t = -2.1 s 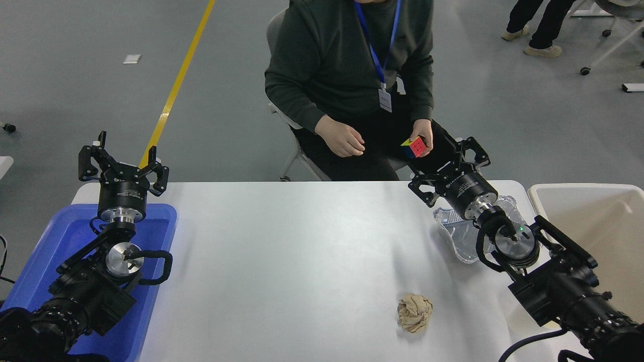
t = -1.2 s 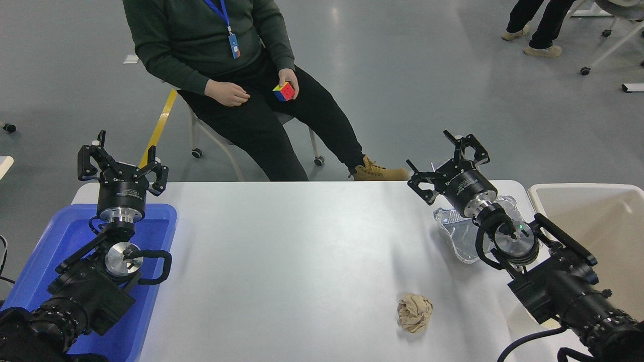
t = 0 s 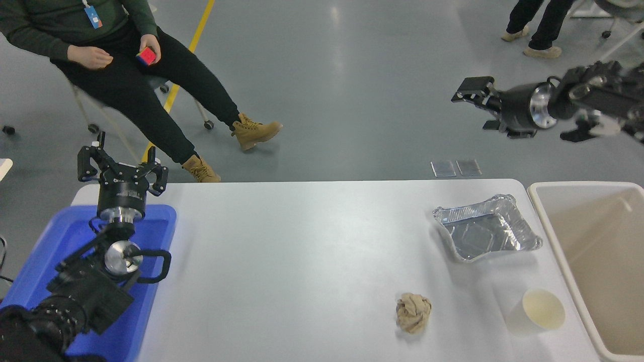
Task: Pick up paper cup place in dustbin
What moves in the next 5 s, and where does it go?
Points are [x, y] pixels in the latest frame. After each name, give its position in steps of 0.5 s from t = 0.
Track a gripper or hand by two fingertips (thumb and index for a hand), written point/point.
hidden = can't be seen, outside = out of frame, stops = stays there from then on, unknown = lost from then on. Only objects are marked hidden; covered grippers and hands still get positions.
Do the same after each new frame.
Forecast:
white paper cup: [536, 313] [536, 313] [536, 313] [536, 313] [536, 313] [536, 313] [536, 313] [536, 313] [535, 308] [536, 279] [543, 222]
Rubik's cube: [146, 56] [133, 54] [128, 51] [124, 55] [124, 54] [123, 53] [125, 52] [125, 52] [124, 51] [121, 52] [112, 56]
left hand: [111, 56]/[111, 61] [97, 55]/[97, 60] [92, 51]/[92, 56] [124, 50]/[128, 61] [122, 52]/[128, 62] [117, 44]/[129, 60] [119, 47]/[128, 61] [119, 47]/[128, 60] [118, 46]/[127, 59] [115, 48]/[123, 61] [104, 50]/[114, 65]
right hand: [141, 48]/[154, 61] [128, 46]/[141, 59] [123, 43]/[136, 56] [119, 46]/[131, 60] [118, 46]/[132, 61] [116, 45]/[132, 63] [121, 43]/[136, 59] [121, 43]/[135, 58] [120, 42]/[133, 58] [117, 44]/[128, 60] [108, 48]/[119, 64]
robot's right gripper: [457, 96]/[486, 122] [479, 140]/[526, 135] [500, 210]/[552, 205] [540, 241]/[595, 236] [549, 254]/[601, 250] [556, 285]/[605, 279] [543, 298]/[588, 292] [543, 302]/[562, 300] [548, 304]/[548, 304] [541, 278]/[541, 278] [554, 208]/[554, 208]

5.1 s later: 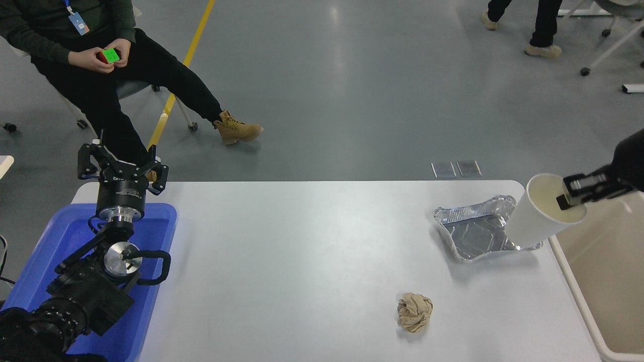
white paper cup: [544, 210] [593, 111] hidden hidden [627, 231] [609, 273] hidden hidden hidden hidden hidden
Rubik's cube: [110, 56] [102, 64] [84, 82] [61, 107] [36, 136] [34, 137] [47, 126] [52, 119] [54, 118] [77, 111] [113, 99]
left hand: [102, 50]/[113, 66] [95, 57]/[106, 75] [77, 75]/[87, 93] [54, 99]/[61, 118] [28, 127]/[33, 147] [26, 128]/[32, 148] [40, 118]/[46, 138] [45, 112]/[51, 132] [47, 111]/[54, 130] [71, 104]/[78, 123] [106, 93]/[114, 111]
right hand: [107, 48]/[118, 65] [102, 56]/[112, 74] [86, 73]/[94, 92] [64, 97]/[71, 116] [37, 126]/[44, 146] [36, 127]/[43, 148] [49, 115]/[56, 136] [54, 108]/[61, 128] [57, 107]/[64, 126] [80, 101]/[88, 119] [114, 90]/[122, 107]
robot's right gripper: [561, 199]/[561, 199] [625, 96]/[625, 96] outside outside [640, 253]/[640, 253] [641, 263]/outside outside outside [574, 85]/[609, 110] [509, 133]/[558, 136] [475, 210]/[528, 207]

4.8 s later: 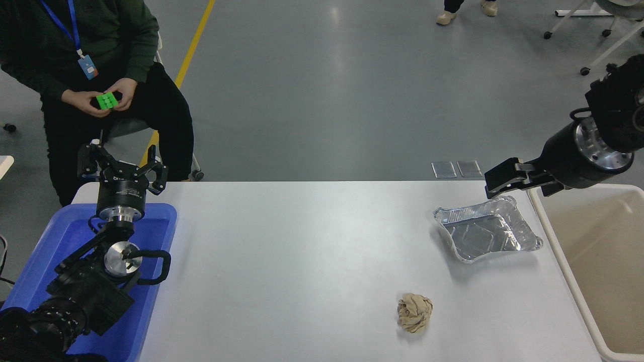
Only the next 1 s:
Rubik's cube: [107, 101] [124, 96] [123, 93]
left hand: [100, 95]/[108, 113] [117, 90]/[125, 108] [114, 87]/[126, 105]
right hand: [108, 92]/[116, 109] [125, 86]/[134, 104] [124, 82]/[133, 99]
robot's right gripper: [487, 191]/[539, 188] [475, 222]/[529, 218] [482, 229]/[537, 223]

